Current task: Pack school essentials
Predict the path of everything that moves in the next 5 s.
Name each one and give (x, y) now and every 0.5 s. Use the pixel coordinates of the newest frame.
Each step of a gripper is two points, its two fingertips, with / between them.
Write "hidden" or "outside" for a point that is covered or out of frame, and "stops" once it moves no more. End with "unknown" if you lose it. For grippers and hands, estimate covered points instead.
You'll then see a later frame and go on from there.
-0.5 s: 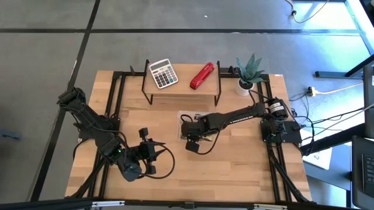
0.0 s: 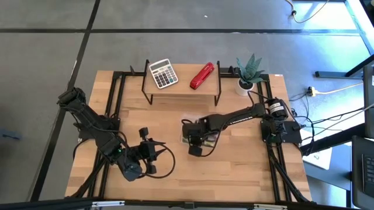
robot's left gripper: (166, 144)/(167, 148) (166, 144)/(167, 148) (166, 144)/(167, 148) (166, 144)/(167, 148) (166, 144)/(167, 148) (166, 144)/(167, 148) (166, 145)/(167, 149) (164, 143)/(165, 147) (150, 144)/(150, 144) (139, 147)/(139, 147) (138, 128)/(138, 128)
robot's right gripper: (192, 143)/(192, 142) (192, 149)/(192, 148) (191, 142)/(191, 141) (194, 133)/(195, 131) (195, 132)/(196, 130) (195, 133)/(196, 129) (190, 140)/(191, 137) (188, 144)/(188, 144) (195, 144)/(195, 144) (215, 135)/(215, 135) (234, 130)/(234, 130)

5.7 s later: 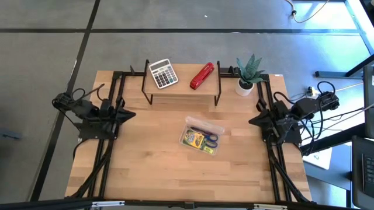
robot's left gripper: (136, 115)/(136, 115) (141, 117)/(141, 117) (146, 121)/(146, 121) stops
robot's right gripper: (248, 123)/(248, 123) (251, 123)/(251, 123) (243, 131)/(243, 131) (238, 135)/(238, 135) stops

